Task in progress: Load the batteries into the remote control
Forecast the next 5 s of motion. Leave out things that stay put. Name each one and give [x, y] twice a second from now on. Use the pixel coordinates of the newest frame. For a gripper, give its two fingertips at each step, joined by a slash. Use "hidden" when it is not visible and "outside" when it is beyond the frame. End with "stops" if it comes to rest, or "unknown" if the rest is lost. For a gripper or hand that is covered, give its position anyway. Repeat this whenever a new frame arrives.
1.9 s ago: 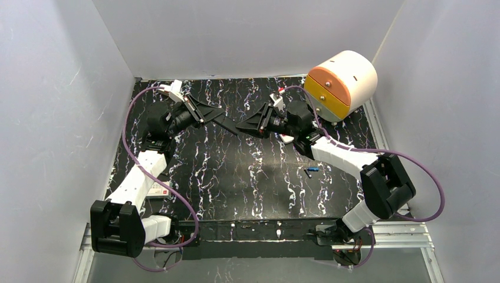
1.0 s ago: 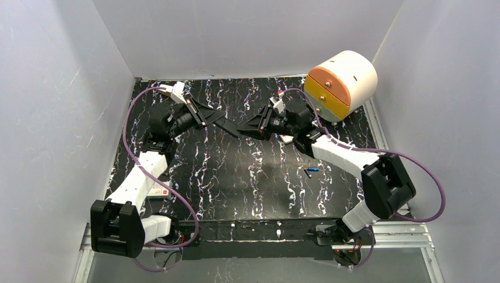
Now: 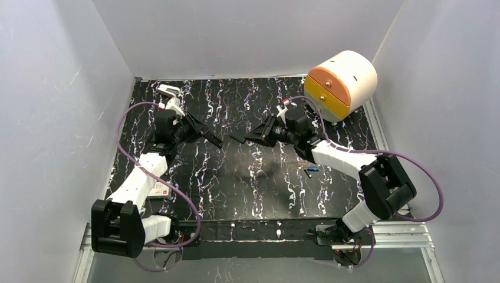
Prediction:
black remote control: [211, 138] [213, 140] [223, 141] [226, 151] [227, 152] [226, 147] [225, 144] [219, 143] [215, 145] stops
black battery cover: [237, 139] [257, 161] stops
left gripper: [209, 131]/[204, 136] [212, 132]/[205, 138] [222, 131]/[215, 136] [230, 140]/[221, 144] [230, 139]/[221, 145] [231, 130]/[220, 138] [228, 125]/[218, 133] [221, 125]/[212, 133] [215, 129]/[207, 137] stops
right gripper: [245, 135]/[245, 140] [260, 159]/[262, 165] [247, 146]/[246, 150] [230, 149]/[229, 155] [226, 151]/[225, 156] [227, 145]/[226, 150] [236, 139]/[236, 143] [263, 137]/[264, 143] [290, 149]/[294, 155] [301, 164]/[308, 166] [303, 170]/[312, 171]

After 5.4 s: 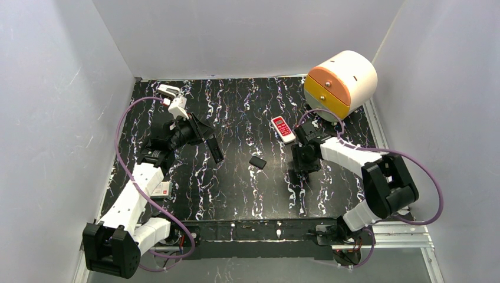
black remote control: [214, 147] [214, 147] [214, 147] [214, 147] [213, 148] [213, 148] [218, 146] [225, 144] [233, 135] stops
blue battery: hidden hidden [313, 169] [313, 171] [313, 172] [311, 174] [296, 156] [267, 131] [239, 132] [237, 135] [236, 135]
left gripper: [214, 131]/[206, 138] [214, 131]/[206, 138] [214, 131]/[206, 138] [214, 131]/[206, 139] [214, 131]/[206, 139] [214, 131]/[206, 139] [219, 130]/[211, 137] [225, 126]/[218, 134] [233, 116]/[224, 123] [235, 115]/[226, 123] [237, 113]/[227, 121]
right gripper: [300, 172]/[309, 173] [303, 171]/[312, 171] [306, 170]/[315, 169] [307, 171]/[316, 169] [309, 172]/[315, 169] [308, 174]/[314, 172] [294, 154]/[299, 155] [265, 128]/[269, 134] [239, 129]/[242, 136] [237, 132]/[239, 139] [236, 134]/[238, 140]

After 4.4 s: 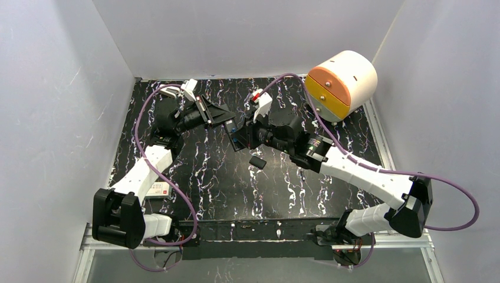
black remote control: [234, 135] [234, 134] [234, 132] [234, 131] [234, 125] [234, 120] [234, 117] [234, 114] [234, 117] [228, 130] [223, 143]
blue battery: [237, 134] [236, 135] [235, 135] hidden [236, 127] [236, 125] [237, 122] [237, 120] [237, 122] [230, 136] [225, 149]
left gripper: [235, 115]/[226, 123] [237, 113]/[227, 121] [236, 112]/[227, 119] [235, 110]/[226, 118] [232, 105]/[224, 113] [231, 99]/[223, 108] [231, 97]/[223, 106] [231, 95]/[223, 104] [231, 97]/[223, 106] [225, 111]/[218, 120] [221, 124]/[213, 133]
right gripper: [237, 132]/[239, 139] [236, 134]/[238, 140] [234, 135]/[236, 141] [230, 135]/[234, 141] [236, 114]/[246, 124] [239, 103]/[252, 117] [235, 108]/[247, 121] [230, 113]/[243, 125] [233, 112]/[245, 124] [265, 127]/[272, 136] [295, 159]/[302, 162]

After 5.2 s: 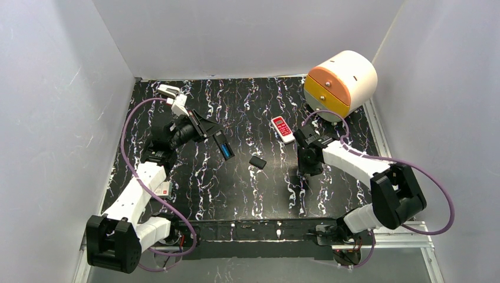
black remote control: [223, 145] [224, 145] [230, 149] [242, 157] [244, 159] [243, 158] [243, 158] [244, 153] [248, 138] [248, 119] [244, 111]
blue battery: [225, 151] [226, 151] [232, 156] [243, 163] [244, 164] [244, 164] [244, 164] [245, 158] [249, 142] [250, 123] [247, 114]
dark battery: [302, 174] [302, 174] [294, 168] [260, 157] [250, 161] [248, 163] [247, 163] [248, 157] [252, 142] [252, 121] [248, 113]
left gripper: [220, 127]/[213, 134] [222, 127]/[214, 135] [230, 133]/[222, 140] [244, 143]/[235, 147] [245, 144]/[237, 149] [245, 143]/[236, 149] [245, 143]/[236, 149] [245, 137]/[237, 144] [247, 121]/[239, 129] [244, 101]/[237, 112] [239, 93]/[233, 106]
right gripper: [300, 174]/[309, 175] [299, 175]/[305, 176] [292, 167]/[297, 169] [259, 155]/[263, 158] [249, 160]/[253, 164] [247, 160]/[251, 165] [245, 160]/[250, 165] [245, 153]/[251, 160] [250, 132]/[260, 144] [255, 116]/[268, 132] [256, 113]/[271, 130]

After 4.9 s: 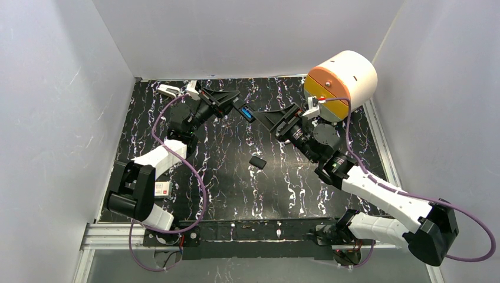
black remote control: [245, 111] [244, 112] [244, 114] [243, 117] [243, 118] [240, 120] [229, 128] [218, 140] [211, 149] stops
blue battery: [247, 114] [246, 115] [245, 116] [245, 119] [244, 121] [243, 123] [232, 133] [222, 145] [215, 153] stops
dark battery: [248, 113] [248, 114] [248, 115] [247, 118] [247, 120] [244, 121] [234, 132] [224, 143] [217, 152] stops
left gripper: [239, 93]/[233, 106] [239, 95]/[233, 107] [239, 97]/[233, 108] [238, 99]/[232, 110] [237, 101]/[232, 112] [236, 102]/[229, 113] [224, 109]/[218, 118] [211, 124]/[206, 132] [202, 135]/[197, 142] [202, 136]/[197, 142] [206, 134]/[200, 141]
right gripper: [256, 113]/[271, 130] [252, 113]/[267, 129] [248, 112]/[263, 128] [248, 114]/[263, 129] [248, 116]/[261, 131] [247, 118]/[260, 131] [252, 116]/[266, 130] [248, 141]/[264, 154] [244, 158]/[262, 171] [244, 156]/[261, 169] [240, 146]/[252, 159]

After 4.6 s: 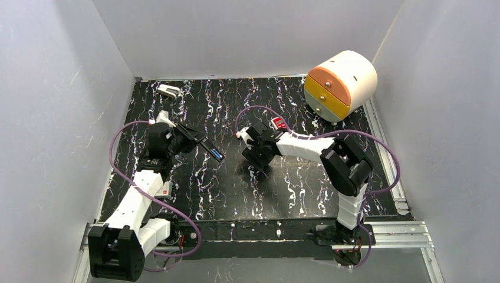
black remote control: [212, 150] [214, 148] [217, 146] [217, 146] [217, 145] [217, 145] [216, 145] [215, 146] [214, 147] [220, 149] [222, 149]
black battery cover: hidden hidden [232, 137] [226, 144] [222, 149] [221, 149] [220, 149] hidden hidden hidden hidden
left gripper: [202, 136]/[198, 142] [207, 133]/[201, 140] [212, 130]/[205, 138] [213, 128]/[206, 137] [214, 127]/[206, 136] [214, 127]/[206, 136] [213, 127]/[206, 136] [212, 129]/[205, 138] [210, 131]/[203, 140] [214, 134]/[209, 142] [217, 134]/[211, 142]
right gripper: [245, 156]/[260, 168] [238, 143]/[249, 156] [229, 133]/[236, 148] [224, 139]/[230, 155] [220, 142]/[227, 159] [219, 141]/[225, 159] [215, 141]/[223, 159] [212, 144]/[221, 161] [211, 147]/[220, 163] [216, 151]/[225, 165] [219, 151]/[228, 165]

